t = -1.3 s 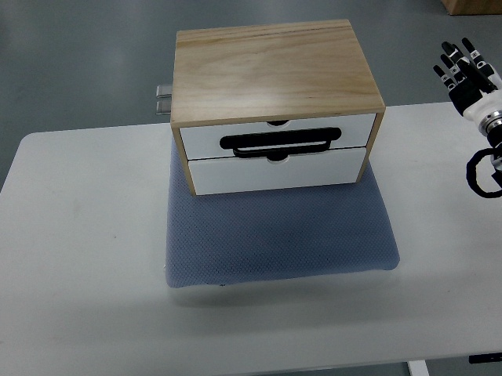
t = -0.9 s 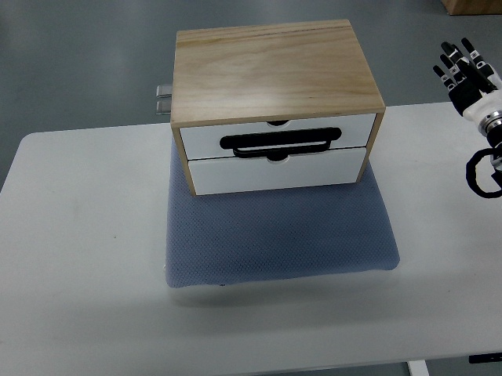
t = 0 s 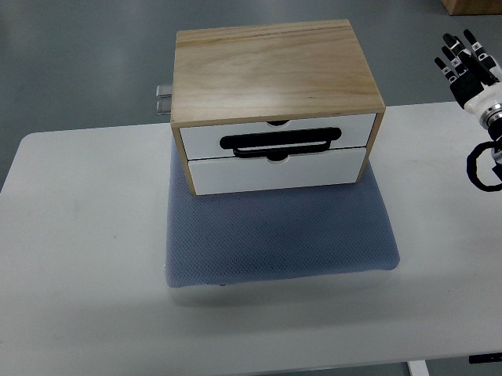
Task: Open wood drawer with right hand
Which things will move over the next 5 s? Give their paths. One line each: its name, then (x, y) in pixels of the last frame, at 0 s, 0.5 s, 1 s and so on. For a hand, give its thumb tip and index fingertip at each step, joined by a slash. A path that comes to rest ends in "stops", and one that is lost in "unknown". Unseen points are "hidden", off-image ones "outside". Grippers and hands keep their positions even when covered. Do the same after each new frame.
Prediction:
black and white robot hand: (446, 35)/(466, 31) (465, 20)/(488, 13) outside outside outside (324, 120)/(253, 78) (321, 154)/(255, 115) (317, 181)/(261, 144) (311, 183)/(260, 146) (306, 181)/(259, 143) (304, 184)/(262, 144)

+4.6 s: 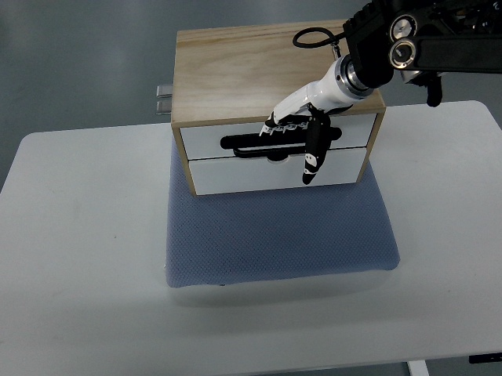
white-front wooden drawer with black handle: (278, 137) (278, 137) (278, 137) (278, 140) (279, 149) (281, 157) stops
black and white robot hand: (306, 183)/(261, 143) (304, 184)/(262, 144) (304, 187)/(263, 147) (310, 191)/(266, 152) (317, 204)/(267, 168) (321, 220)/(266, 185) (316, 217)/(256, 180) (292, 165)/(227, 115) (268, 113)/(199, 50) (291, 8)/(233, 0) (421, 1)/(427, 0)

